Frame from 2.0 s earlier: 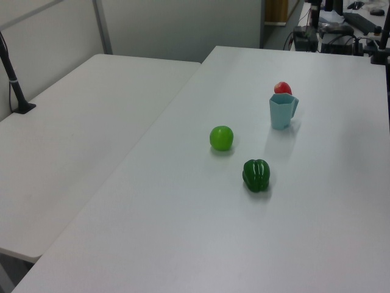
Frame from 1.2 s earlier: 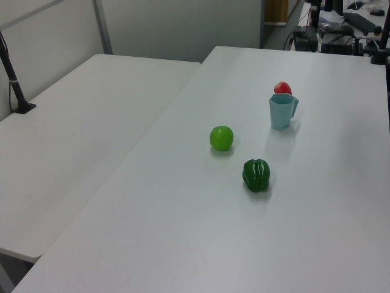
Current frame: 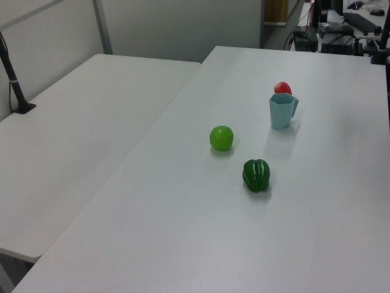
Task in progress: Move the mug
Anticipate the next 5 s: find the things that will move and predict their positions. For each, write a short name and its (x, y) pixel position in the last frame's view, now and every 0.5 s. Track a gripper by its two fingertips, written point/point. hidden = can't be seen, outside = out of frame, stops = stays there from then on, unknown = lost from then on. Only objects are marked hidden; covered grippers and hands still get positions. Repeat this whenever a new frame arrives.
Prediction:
gripper: (321, 14)/(324, 22) (316, 28)/(329, 33) (297, 52)/(312, 57) (288, 73)/(303, 78) (289, 83)/(303, 89) (295, 81)/(309, 88) (293, 86)/(306, 93) (292, 93)/(304, 101) (292, 96)/(303, 104) (290, 100)/(299, 107) (291, 103)/(297, 108)

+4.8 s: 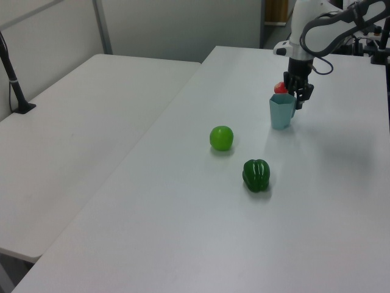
light blue hexagonal mug: (283, 111) (280, 111) (277, 111) (275, 106) (265, 87) (244, 89) (231, 99) (228, 101) stops
gripper: (291, 102)/(298, 108) (291, 104)/(296, 108) (292, 103)/(295, 106) (290, 97)/(293, 101) (281, 83)/(283, 86) (261, 87)/(260, 90) (247, 101)/(245, 103) (245, 100)/(242, 104) (257, 77)/(250, 84) (316, 23)/(308, 27) (322, 27)/(313, 33)

